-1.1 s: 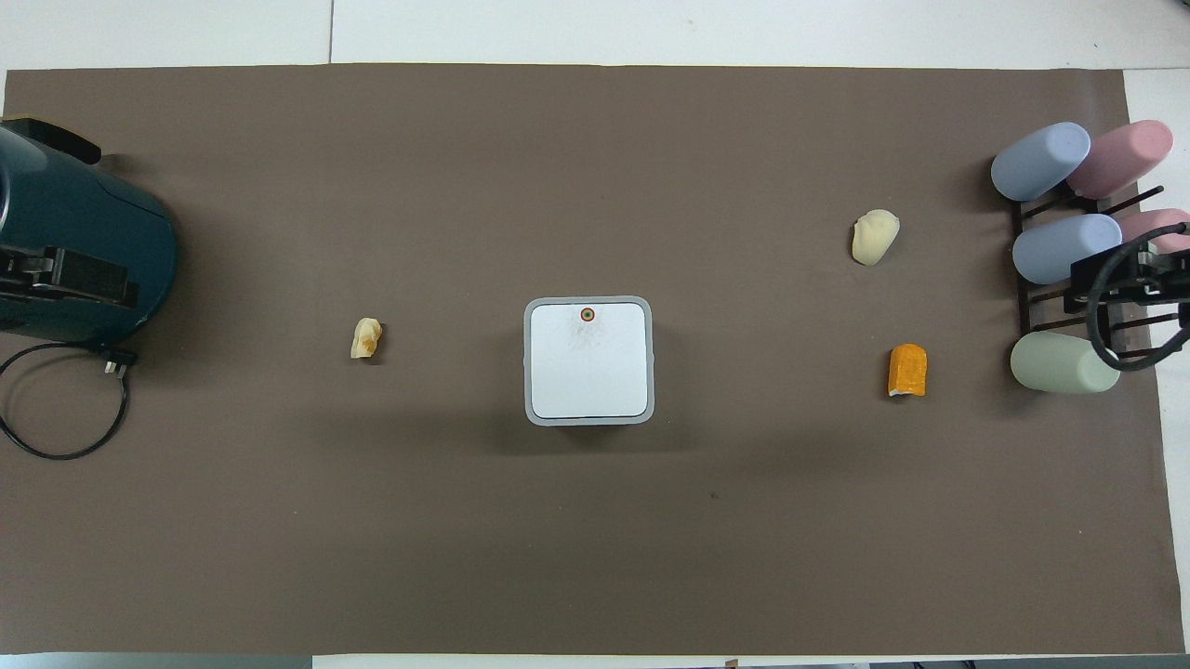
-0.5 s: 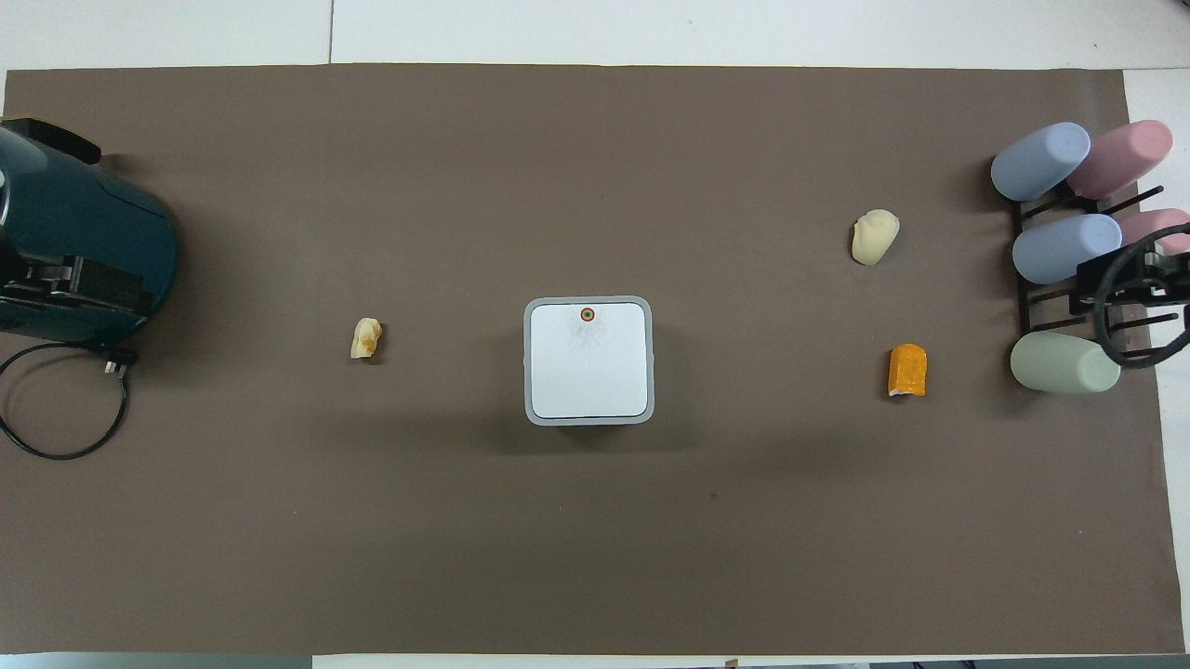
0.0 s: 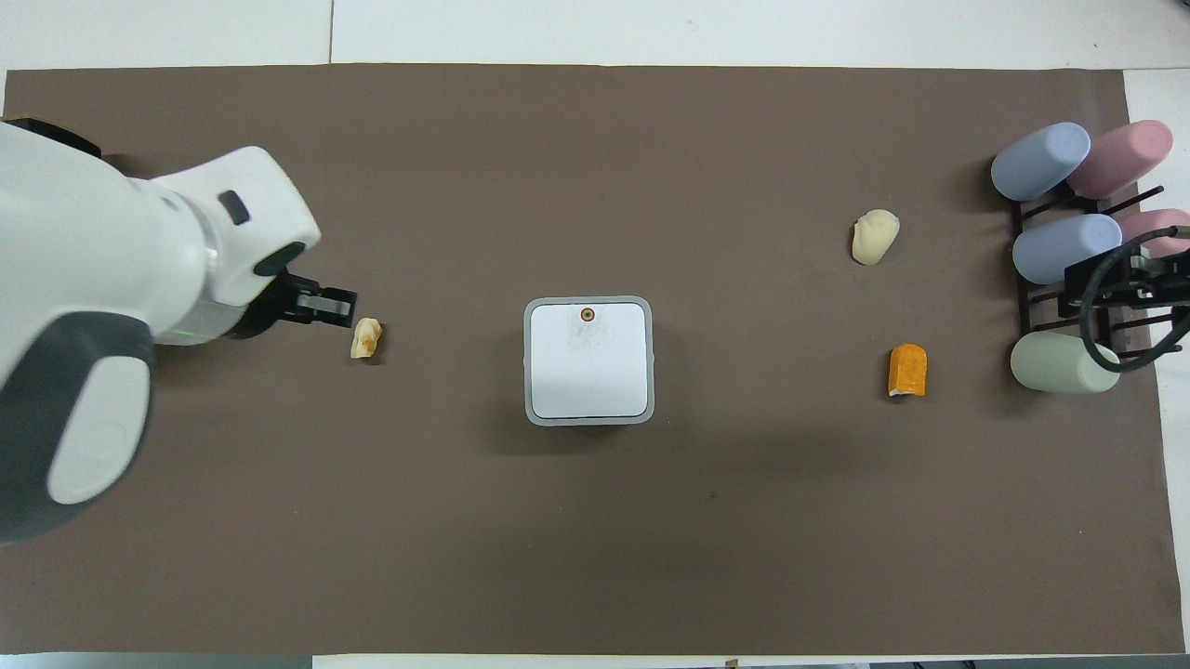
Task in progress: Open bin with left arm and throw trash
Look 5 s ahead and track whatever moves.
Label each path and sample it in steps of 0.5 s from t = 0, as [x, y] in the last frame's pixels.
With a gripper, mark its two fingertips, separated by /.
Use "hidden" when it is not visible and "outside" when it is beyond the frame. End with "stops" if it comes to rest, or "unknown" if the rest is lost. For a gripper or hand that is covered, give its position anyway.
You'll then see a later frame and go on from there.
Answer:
white bin lid: [588, 361] [588, 361] [588, 361] [588, 361] [588, 377] [588, 405] stops
orange food scrap: [907, 370] [907, 370] [907, 370] [907, 370] [907, 370] [889, 352] [809, 312] [640, 312] [593, 343] [602, 329] [602, 329]
robot's left gripper: [342, 306]/[303, 299] [504, 295]/[502, 295] [566, 291]/[565, 290] [588, 312]/[587, 312] [556, 352]/[555, 351] [413, 358]/[412, 357] [293, 319]/[244, 321] [156, 292]/[62, 295] [189, 271]/[95, 270] [335, 285]/[262, 283] [377, 324]/[315, 319]
robot's right gripper: [1181, 315]/[1073, 302] [1063, 335]/[977, 325] [975, 357]/[905, 350] [946, 369]/[886, 364] [934, 373]/[887, 371] [923, 371]/[896, 370] [834, 304]/[802, 298] [655, 314]/[628, 298] [616, 352]/[583, 327] [662, 346]/[597, 302] [844, 272]/[773, 267]

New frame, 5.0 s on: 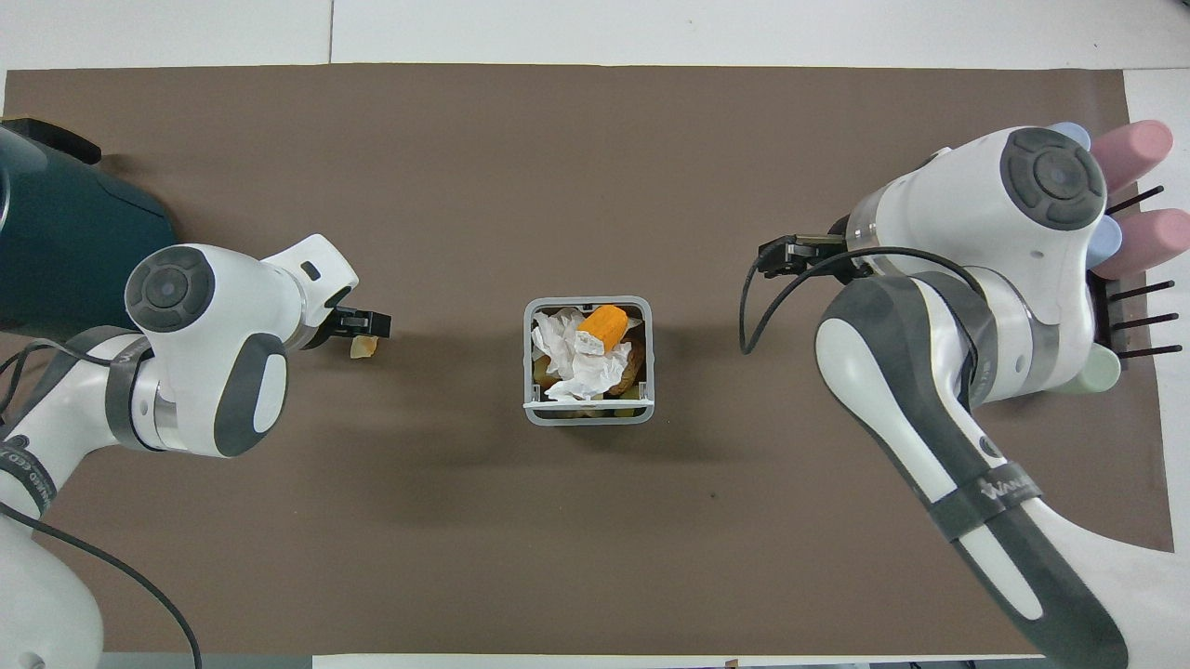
orange food scrap: [602, 329] [602, 329] [602, 329] [604, 328] [610, 328] [615, 329] [615, 329] [615, 329] hidden [625, 338] [625, 338]
small beige food scrap: [366, 338] [379, 330] [440, 320] hidden hidden hidden [550, 368] [550, 368] hidden hidden hidden
cream oval food scrap: hidden [874, 236] [874, 238] [872, 239] [868, 237] [852, 237] [703, 253] [561, 327] [559, 350] stops
robot's left gripper: [377, 323]/[313, 318] [379, 326]/[369, 325] [427, 294]/[423, 295] [552, 321]/[548, 322] [576, 343]/[572, 344] [588, 336]/[529, 344] [438, 319]/[354, 331] [250, 290]/[163, 294] [116, 296]/[20, 298] [77, 303]/outside [90, 307]/outside
robot's right gripper: [841, 273]/[769, 267] [907, 234]/[840, 240] [910, 219]/[850, 218] [894, 222]/[851, 221] [876, 229]/[866, 229] [865, 217]/[858, 217] [720, 234]/[712, 231] [584, 303]/[576, 300] [578, 341]/[571, 337] [601, 346]/[550, 320] [737, 273]/[660, 252]

